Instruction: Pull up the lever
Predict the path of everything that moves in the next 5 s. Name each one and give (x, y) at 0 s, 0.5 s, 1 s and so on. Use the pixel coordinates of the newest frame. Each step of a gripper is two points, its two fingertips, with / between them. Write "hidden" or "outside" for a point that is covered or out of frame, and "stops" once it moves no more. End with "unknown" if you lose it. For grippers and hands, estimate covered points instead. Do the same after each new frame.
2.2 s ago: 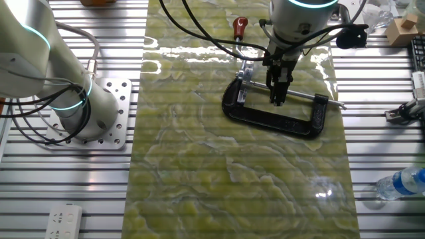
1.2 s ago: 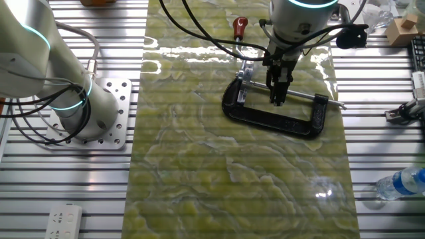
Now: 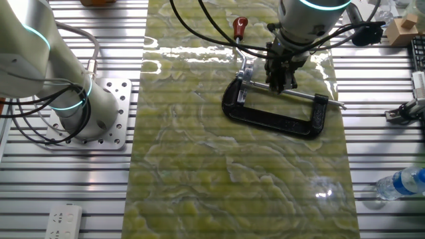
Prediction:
gripper: (269, 81)/(272, 93) (270, 86)/(270, 87) (270, 86)/(270, 87) (270, 86)/(270, 87) (270, 86)/(270, 87) (269, 77)/(269, 77) (268, 66)/(268, 66) (267, 66)/(267, 66) (271, 75)/(271, 75) (272, 77)/(272, 77) (269, 74)/(269, 74)

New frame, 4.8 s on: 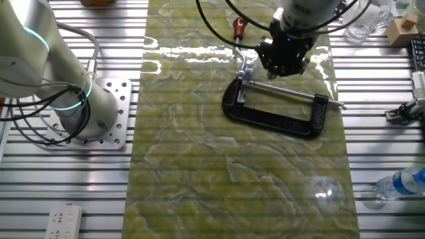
gripper: (271, 77)/(271, 77) (259, 61)/(259, 61) (253, 53)/(259, 56) (255, 55)/(255, 55) (255, 55)/(255, 55) (251, 44)/(251, 44) (240, 38)/(247, 39) (236, 38)/(243, 39) (232, 40)/(245, 42) stops

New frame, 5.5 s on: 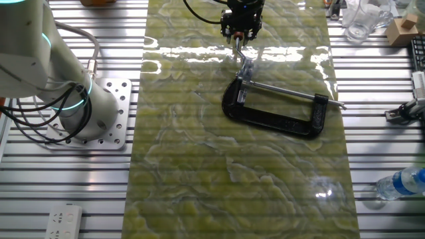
red-handled metal lever: (243, 60) (243, 60) (243, 60) (242, 60) (243, 61) (246, 63) (248, 66) (251, 68) (253, 70) (256, 73) (258, 75)
black C-clamp: (278, 110) (278, 110) (278, 110) (278, 110) (278, 111) (279, 113) (280, 116) (280, 119) (281, 122) (281, 124) (282, 127)
gripper: (230, 43)/(242, 44) (232, 44)/(238, 44) (233, 44)/(238, 45) (235, 43)/(237, 44) (235, 42)/(238, 43) (236, 42)/(238, 42) (236, 41)/(239, 42) (236, 41)/(239, 42) (236, 41)/(239, 42) (238, 40)/(241, 40) (240, 40)/(243, 41)

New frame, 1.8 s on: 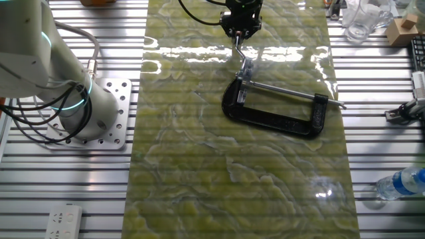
red-handled metal lever: (242, 60) (245, 62) (247, 65) (250, 67) (252, 69) (255, 72) (257, 74) (259, 77) (262, 79) (264, 81) (267, 84)
black C-clamp: (278, 110) (279, 112) (279, 115) (280, 118) (281, 121) (281, 123) (282, 126) (282, 129) (283, 132) (283, 134) (284, 137)
gripper: (235, 43)/(238, 43) (236, 42)/(238, 42) (236, 41)/(239, 42) (236, 42)/(239, 42) (236, 41)/(239, 42) (237, 41)/(240, 41) (239, 40)/(242, 41) (241, 39)/(244, 40) (244, 38)/(247, 39) (246, 38)/(249, 39) (248, 37)/(251, 38)

